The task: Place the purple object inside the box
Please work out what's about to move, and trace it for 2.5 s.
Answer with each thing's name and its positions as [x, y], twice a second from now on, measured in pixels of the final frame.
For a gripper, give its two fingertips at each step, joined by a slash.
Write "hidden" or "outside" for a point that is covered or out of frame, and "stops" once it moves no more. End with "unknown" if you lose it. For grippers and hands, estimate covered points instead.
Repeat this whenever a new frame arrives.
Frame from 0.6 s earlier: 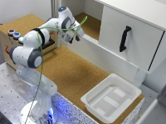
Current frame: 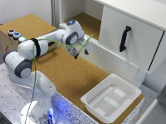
purple object: [87, 52] [95, 65] [103, 77] [110, 89] [113, 94] [112, 95]
gripper: [88, 50]/[86, 48] [103, 65]/[102, 62] [108, 79]/[109, 76] [110, 89]/[111, 86] [114, 94]/[116, 92] [113, 94]/[115, 92]

